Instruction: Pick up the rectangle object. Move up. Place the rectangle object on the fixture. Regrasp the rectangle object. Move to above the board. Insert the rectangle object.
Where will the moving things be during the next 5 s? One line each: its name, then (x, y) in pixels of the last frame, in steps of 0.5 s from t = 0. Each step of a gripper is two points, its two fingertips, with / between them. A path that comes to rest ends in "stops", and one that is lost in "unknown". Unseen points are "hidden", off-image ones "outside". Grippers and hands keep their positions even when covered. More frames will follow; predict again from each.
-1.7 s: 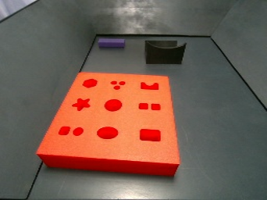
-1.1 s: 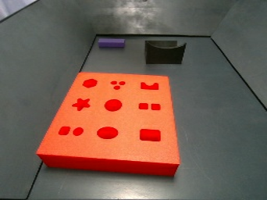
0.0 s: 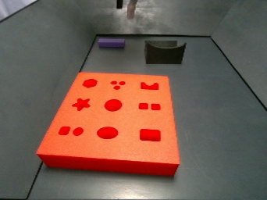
purple rectangular block: (111, 43) (111, 43) (111, 43) (111, 43) (111, 43) (112, 42) (111, 42) (112, 38) (111, 23) (110, 7) (112, 1)
gripper: (131, 18)/(121, 10) (126, 31)/(121, 22) (123, 43)/(123, 33) (115, 48)/(118, 39) (114, 51)/(117, 41) (116, 47)/(117, 43) (115, 47)/(116, 43) (116, 43)/(117, 39) (116, 29)/(117, 25) (115, 13)/(116, 10) outside

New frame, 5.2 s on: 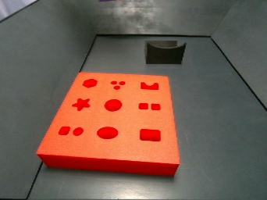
purple rectangular block: (113, 0) (128, 1) (141, 4) (154, 1) (163, 1) (166, 1) (166, 16) (165, 36) (164, 46) stops
gripper: (121, 0)/outside (135, 3)/(129, 1) (151, 6)/(141, 4) (164, 3)/(152, 3) (173, 2)/(160, 3) (173, 2)/(161, 3) (171, 22)/(159, 22) (169, 42)/(159, 42) (170, 49)/(159, 49) (178, 44)/(154, 43) (182, 26)/(156, 26)

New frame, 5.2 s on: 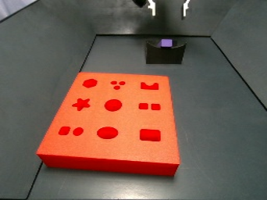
gripper: (183, 19)/(157, 19) (190, 2)/outside (191, 2)/outside (190, 2)/outside outside outside outside (181, 8)/(154, 6) (178, 26)/(152, 26) (176, 41)/(152, 42) (176, 45)/(152, 45)

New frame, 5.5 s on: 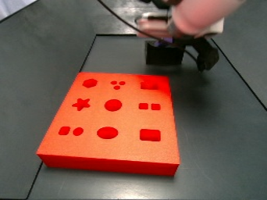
purple rectangular block: (163, 42) (164, 23) (163, 8) (161, 0) hidden hidden (132, 1) (137, 26) (142, 56) (144, 80) (146, 105)
gripper: (170, 42)/(159, 42) (171, 25)/(159, 24) (172, 2)/(159, 1) outside outside outside outside (161, 8)/(133, 6) (157, 52)/(131, 52) (157, 88)/(132, 88) (160, 106)/(136, 105)

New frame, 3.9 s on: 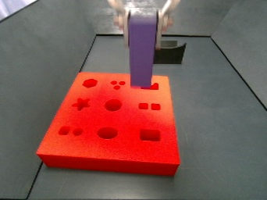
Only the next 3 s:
purple rectangular block: (142, 51) (144, 75) (146, 100) (152, 114) (157, 114) (150, 116) (147, 118)
gripper: (157, 45)/(131, 44) (156, 82)/(130, 82) (161, 104)/(137, 103) (164, 109)/(140, 109) (171, 109)/(147, 108) (161, 110)/(138, 109) (159, 118)/(138, 117)

